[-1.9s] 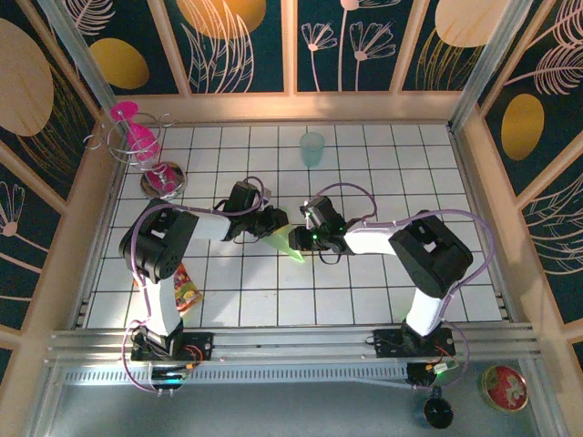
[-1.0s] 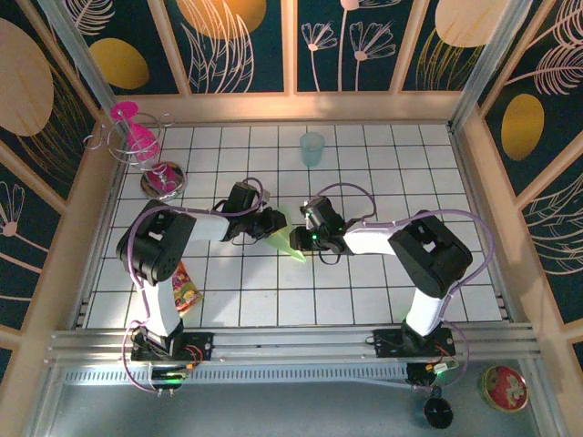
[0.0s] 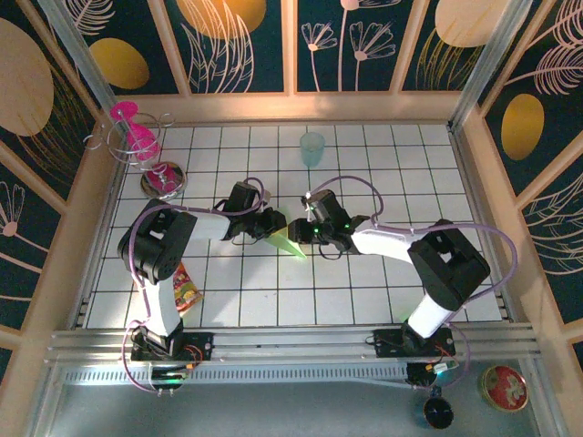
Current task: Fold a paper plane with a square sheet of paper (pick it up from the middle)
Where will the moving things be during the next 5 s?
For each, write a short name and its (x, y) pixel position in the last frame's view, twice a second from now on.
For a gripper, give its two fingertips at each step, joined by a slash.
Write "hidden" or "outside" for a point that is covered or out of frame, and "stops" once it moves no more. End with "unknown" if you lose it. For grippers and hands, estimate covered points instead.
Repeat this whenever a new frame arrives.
robot's right gripper: (290, 232)/(296, 232) (287, 240)/(287, 240) (288, 242)/(288, 242) (290, 243)/(290, 243) (291, 246)/(291, 246) (294, 250)/(295, 250) (299, 254)/(299, 254) (304, 259)/(304, 259) (298, 245)/(298, 245) (287, 240)/(287, 240) (293, 250)/(293, 250)

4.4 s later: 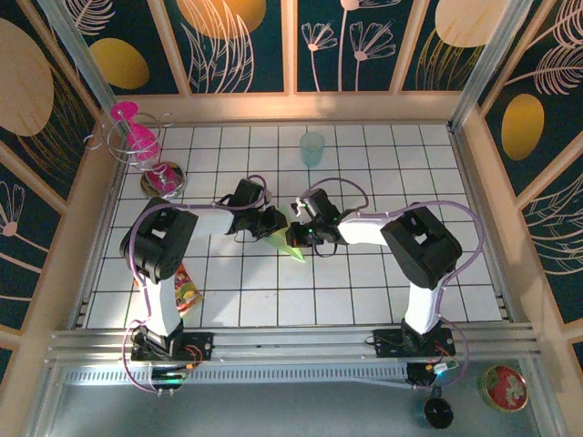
robot's left gripper: (281, 228)/(284, 226) (281, 229)/(283, 227) (280, 229)/(283, 228) (281, 228)/(283, 227) (281, 227)/(284, 226) (278, 229)/(280, 228) (284, 234)/(286, 233) (284, 231)/(286, 230) (271, 218)/(272, 217) (246, 198)/(248, 197) (245, 212)/(253, 206)
robot's right gripper: (287, 240)/(287, 240) (291, 246)/(291, 246) (299, 259)/(299, 259) (305, 255)/(305, 255) (295, 244)/(295, 244) (295, 244)/(295, 244) (294, 244)/(294, 244) (295, 244)/(295, 244) (295, 242)/(295, 242) (295, 242)/(295, 242) (289, 222)/(299, 224)

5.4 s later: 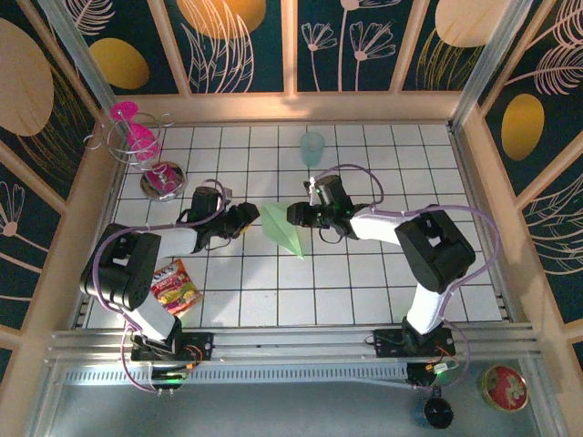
green folded paper: (281, 226) (282, 215) (283, 205) (282, 196) (278, 192) (279, 189) (282, 187) (279, 187) (262, 184) (245, 188) (255, 203)
robot's left gripper: (250, 222)/(259, 214) (253, 219)/(261, 210) (254, 216)/(262, 207) (265, 197)/(270, 189) (276, 197)/(278, 191) (281, 196)/(281, 193) (282, 191)/(283, 189) (281, 195)/(282, 194) (263, 181)/(265, 181) (253, 193)/(253, 193) (258, 211)/(260, 212)
robot's right gripper: (287, 215)/(296, 215) (286, 220)/(291, 220) (288, 212)/(288, 212) (289, 189)/(289, 189) (288, 184)/(288, 184) (290, 181)/(290, 181) (290, 181)/(290, 181) (300, 179)/(303, 183) (326, 179)/(336, 183) (340, 187)/(353, 193) (358, 195)/(371, 202)

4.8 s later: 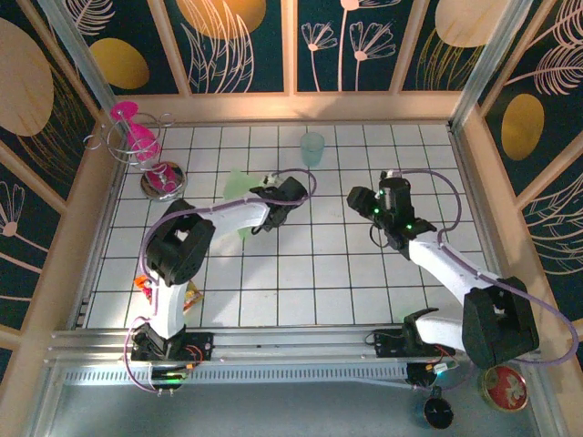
green folded paper: (243, 198) (271, 211) (274, 212) (274, 212) (274, 212) (276, 215) (287, 223) stops
robot's left gripper: (255, 206)/(255, 206) (264, 216)/(269, 218) (284, 217)/(297, 220) (285, 215)/(300, 215) (265, 219)/(280, 216) (266, 224)/(279, 220) (279, 229)/(287, 225) (278, 229)/(285, 226) (274, 235)/(281, 231) stops
robot's right gripper: (352, 193)/(365, 199) (360, 196)/(373, 203) (359, 195)/(373, 204) (342, 198)/(355, 206) (316, 202)/(331, 209) (306, 209)/(320, 218) (303, 210)/(316, 219) (302, 214)/(314, 223) (302, 222)/(313, 231) (296, 230)/(304, 236) (293, 227)/(299, 233)

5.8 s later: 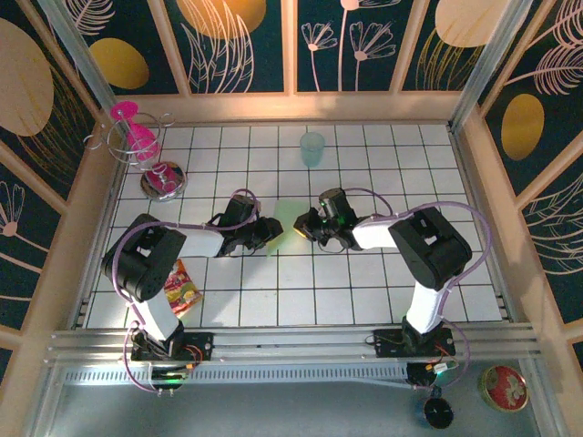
green folded paper: (288, 224) (292, 215) (296, 212) (297, 213) (302, 217) (302, 217) (302, 217) (304, 219) stops
robot's left gripper: (275, 235)/(282, 231) (274, 226)/(286, 223) (282, 224)/(295, 227) (287, 228)/(298, 234) (290, 228)/(298, 233) (291, 227)/(299, 231) (289, 225)/(300, 232) (292, 230)/(299, 236) (297, 232)/(299, 234) (297, 236)/(300, 238) (295, 231)/(298, 234)
robot's right gripper: (294, 226)/(296, 227) (298, 219)/(298, 219) (305, 214)/(305, 214) (303, 215)/(303, 216) (304, 219)/(304, 219) (308, 218)/(308, 218) (308, 219)/(308, 219) (308, 220)/(308, 220) (317, 214)/(325, 225) (331, 208)/(339, 221) (315, 218)/(325, 231)

